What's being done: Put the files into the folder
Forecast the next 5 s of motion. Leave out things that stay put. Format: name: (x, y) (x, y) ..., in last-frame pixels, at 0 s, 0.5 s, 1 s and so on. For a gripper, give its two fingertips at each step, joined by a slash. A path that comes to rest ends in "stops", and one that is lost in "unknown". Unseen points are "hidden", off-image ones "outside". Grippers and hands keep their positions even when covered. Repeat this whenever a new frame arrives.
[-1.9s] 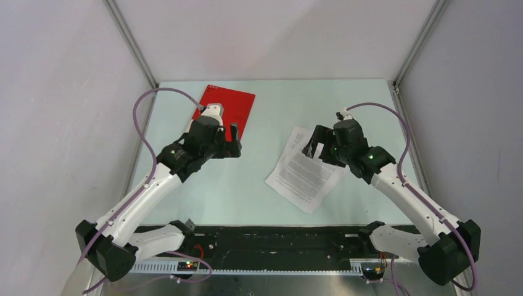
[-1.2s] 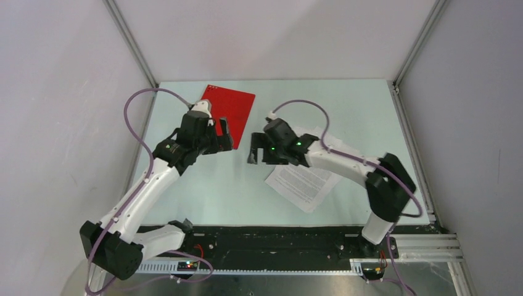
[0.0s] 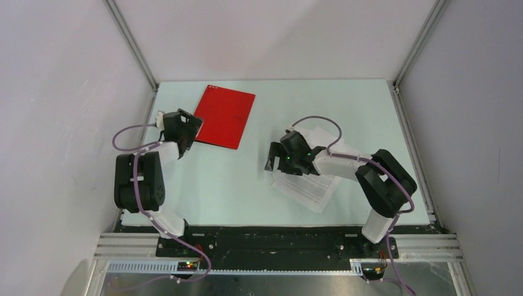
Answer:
red folder with black interior: (221, 116) (221, 116) (221, 116) (221, 116) (221, 116) (221, 116) (223, 115) (227, 115) (228, 122) (232, 123) (240, 128)
robot's left gripper: (193, 137)/(201, 120) (191, 138)/(198, 121) (191, 137)/(196, 120) (192, 136)/(196, 121) (191, 140)/(195, 124) (192, 138)/(195, 125) (198, 133)/(198, 133) (201, 126)/(201, 126) (203, 133)/(203, 133) (206, 137)/(206, 137) (209, 142)/(200, 125)
robot's right gripper: (267, 168)/(287, 171) (283, 167)/(303, 172) (284, 172)/(304, 177) (282, 173)/(302, 177) (280, 173)/(300, 177) (280, 174)/(300, 177) (279, 174)/(299, 178) (260, 149)/(278, 155) (251, 141)/(264, 152) (246, 131)/(246, 132) (259, 117)/(259, 117)

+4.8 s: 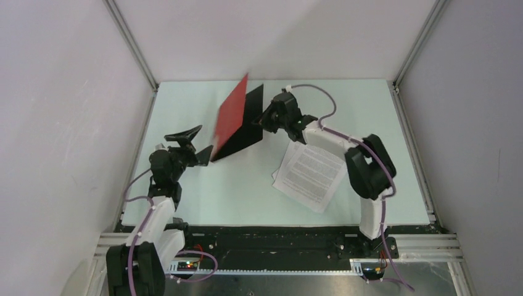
red folder with black interior: (238, 123) (244, 140) (253, 151) (254, 149) (239, 161) (223, 174) stops
robot's left gripper: (211, 144)/(201, 126) (203, 143)/(203, 125) (200, 135)/(208, 123) (219, 156)/(228, 147) (217, 160)/(226, 151) (210, 181)/(217, 174) (214, 180)/(221, 171) (254, 141)/(269, 134) (282, 139)/(299, 137) (290, 144)/(308, 143) (301, 150)/(318, 148)
robot's right gripper: (253, 123)/(253, 123) (256, 118)/(256, 118) (269, 132)/(269, 132) (288, 141)/(288, 141) (266, 157)/(266, 157) (277, 173)/(288, 177) (283, 162)/(299, 165) (336, 159)/(353, 173) (342, 163)/(354, 180) (340, 157)/(351, 173) (339, 152)/(350, 168)

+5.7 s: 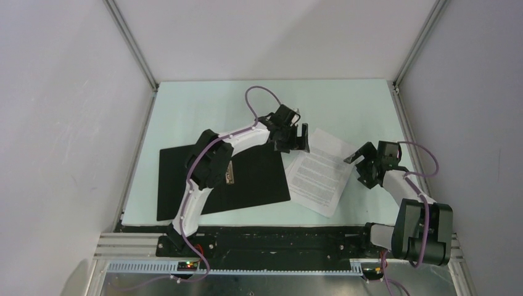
red folder with black interior: (223, 175) (223, 175) (223, 175) (223, 175) (223, 175) (223, 175) (237, 175) stops
stack of printed white papers: (320, 171) (325, 177) (340, 177) stops
robot's left gripper: (291, 152)/(309, 152) (301, 167)/(320, 168) (313, 175)/(332, 171) (311, 163)/(332, 162) (230, 163)/(243, 160) (224, 175)/(230, 173) (242, 174)/(242, 174) (240, 169)/(250, 162) (229, 178)/(230, 176) (226, 165)/(231, 160) (236, 162)/(243, 156)
robot's right gripper: (345, 160)/(358, 177) (343, 162)/(356, 179) (355, 148)/(368, 165) (365, 137)/(383, 153) (312, 145)/(334, 151) (301, 156)/(323, 159) (304, 160)/(326, 163) (293, 166)/(314, 166) (245, 174)/(258, 169) (248, 179)/(251, 178) (250, 180)/(251, 179)

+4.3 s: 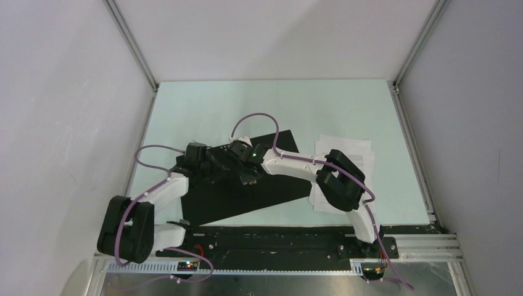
robot's left gripper: (224, 173)/(227, 168) (232, 159)/(238, 153) (245, 166)/(250, 163) (248, 168)/(250, 168) stops
robot's right gripper: (247, 180)/(252, 178) (250, 180)/(251, 179) (252, 182)/(253, 181) (256, 184)/(257, 184) (256, 185)/(259, 184) (259, 183)/(264, 181) (254, 183)/(256, 183) stops

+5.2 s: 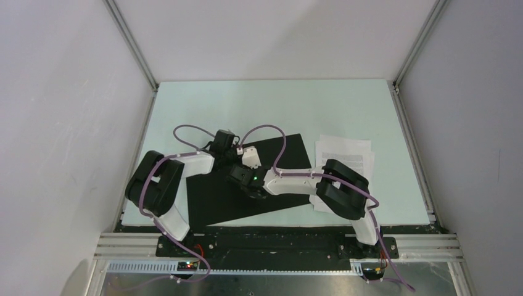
robot's left gripper: (251, 168)/(251, 168) (253, 166)/(253, 166) (255, 164)/(255, 164) (260, 165)/(260, 165) (257, 149)/(264, 148) (226, 142)/(235, 139) (221, 151)/(230, 149) (222, 152)/(231, 150) (228, 155)/(244, 153) (281, 162)/(302, 165) (299, 186)/(318, 186)
robot's right gripper: (259, 183)/(259, 183) (265, 179)/(266, 179) (261, 175)/(268, 173) (265, 168)/(274, 167) (269, 180)/(270, 180) (255, 183)/(255, 183) (249, 159)/(249, 159) (243, 155)/(244, 155) (249, 144)/(257, 145) (323, 160)/(340, 171) (348, 175)/(362, 191)

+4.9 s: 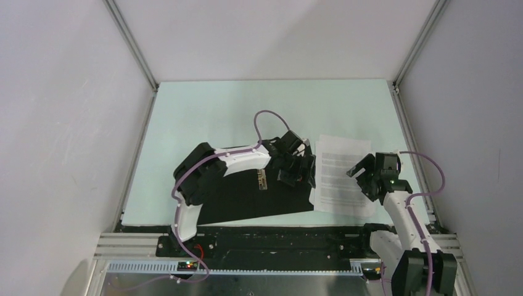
stack of printed white papers: (343, 176) (343, 176) (346, 175) (347, 175) (347, 175) (340, 173) (332, 172) (337, 170) (325, 167) (325, 170) (321, 169)
robot's left gripper: (296, 185)/(315, 186) (310, 187)/(327, 186) (319, 190)/(333, 189) (316, 182)/(329, 180) (312, 177)/(329, 176) (306, 173)/(323, 174) (303, 175)/(320, 174) (313, 177)/(320, 175) (315, 168)/(315, 168) (300, 174)/(307, 173) (283, 167)/(300, 165)
robot's right gripper: (348, 173)/(362, 189) (349, 173)/(362, 190) (347, 173)/(360, 190) (349, 171)/(361, 188) (373, 162)/(383, 182) (356, 160)/(368, 178) (345, 162)/(358, 180) (344, 161)/(356, 178) (343, 160)/(355, 178) (345, 160)/(356, 178) (339, 157)/(350, 175)

